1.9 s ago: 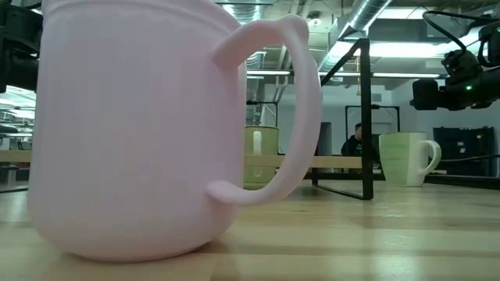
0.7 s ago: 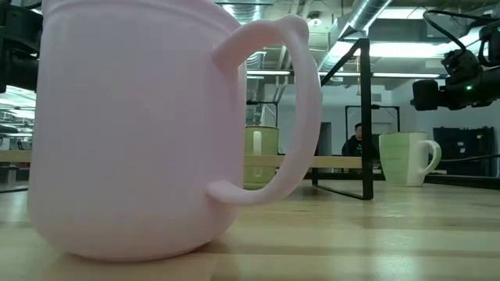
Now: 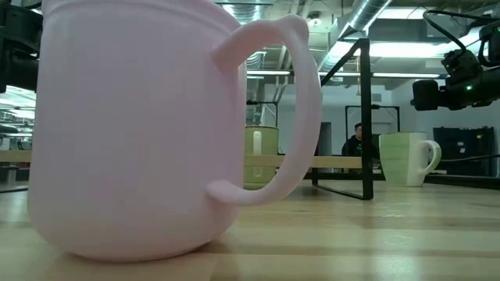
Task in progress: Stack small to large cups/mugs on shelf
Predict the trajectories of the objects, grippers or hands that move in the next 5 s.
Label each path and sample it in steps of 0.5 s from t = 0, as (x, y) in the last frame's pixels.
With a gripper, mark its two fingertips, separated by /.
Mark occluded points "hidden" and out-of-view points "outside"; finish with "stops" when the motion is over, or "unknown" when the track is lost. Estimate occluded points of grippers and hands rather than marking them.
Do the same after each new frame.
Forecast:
robot's right gripper: (411, 104)/(426, 103) (411, 104)/(426, 103) (411, 103)/(426, 104) (407, 70)/(422, 73) (401, 53)/(413, 57) (399, 50)/(409, 55) (389, 31)/(398, 37) (355, 9)/(362, 14) (312, 11)/(317, 16) (286, 18)/(290, 24) (269, 30)/(276, 39)

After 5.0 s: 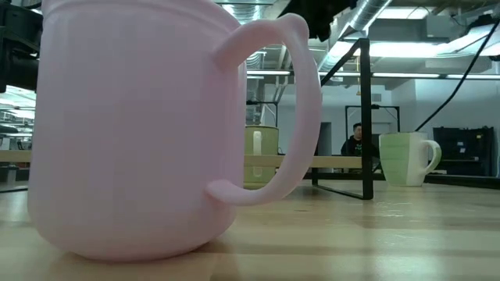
robot's right gripper: (269, 30)/(276, 39) (236, 25)/(244, 37) (233, 54)/(246, 66) (241, 94)/(260, 101) (230, 94)/(252, 105) (234, 97)/(256, 108) (241, 103)/(263, 112) (239, 118)/(263, 125) (241, 140)/(266, 144) stops

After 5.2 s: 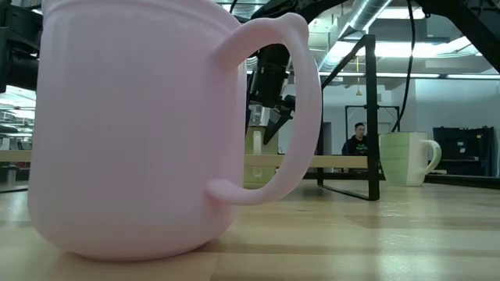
olive green mug: (255, 158) (255, 158) (251, 157) (247, 157) (244, 157) (240, 157) (240, 157) (240, 157) (239, 141) (238, 121) (242, 104)
robot's right gripper: (240, 139)/(264, 142) (239, 138)/(263, 142) (239, 138)/(263, 142) (245, 139)/(260, 141) (249, 140)/(256, 141) (249, 140)/(256, 140) (249, 140)/(255, 140) (248, 139)/(254, 140) (248, 136)/(254, 137) (235, 105)/(241, 107) (249, 78)/(256, 80)

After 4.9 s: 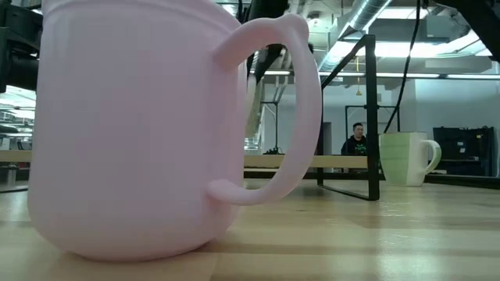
olive green mug: (237, 105) (258, 100) (279, 95) (283, 102) (284, 112) stops
robot's right gripper: (245, 81)/(251, 83) (274, 62)/(283, 64) (288, 59)/(297, 61) (284, 85)/(294, 86) (285, 88)/(295, 89) (283, 88)/(298, 90) (282, 88)/(296, 90) (281, 91)/(299, 92) (272, 90)/(307, 93) (271, 89)/(307, 92) (252, 50)/(284, 58)

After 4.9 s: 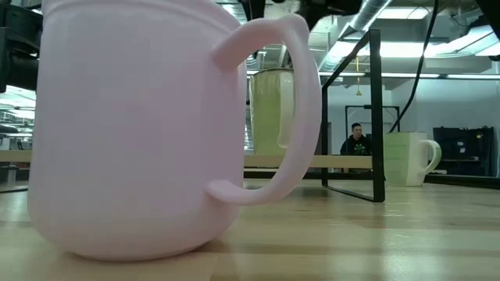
robot's left gripper: (104, 99)/(119, 95) (106, 99)/(120, 95) (111, 100)/(124, 96) (112, 100)/(125, 96) (112, 100)/(125, 96) (112, 100)/(125, 96) (112, 100)/(125, 96) (112, 100)/(125, 96) (112, 100)/(125, 96) (110, 89)/(124, 85) (110, 94)/(123, 91)
robot's right gripper: (256, 55)/(288, 62) (260, 11)/(284, 21) outside (368, 16)/(382, 15) (412, 59)/(429, 64) (424, 85)/(444, 89) (428, 115)/(449, 117) (428, 125)/(449, 126) (413, 134)/(433, 136) (422, 148)/(441, 149) (421, 148)/(440, 149)

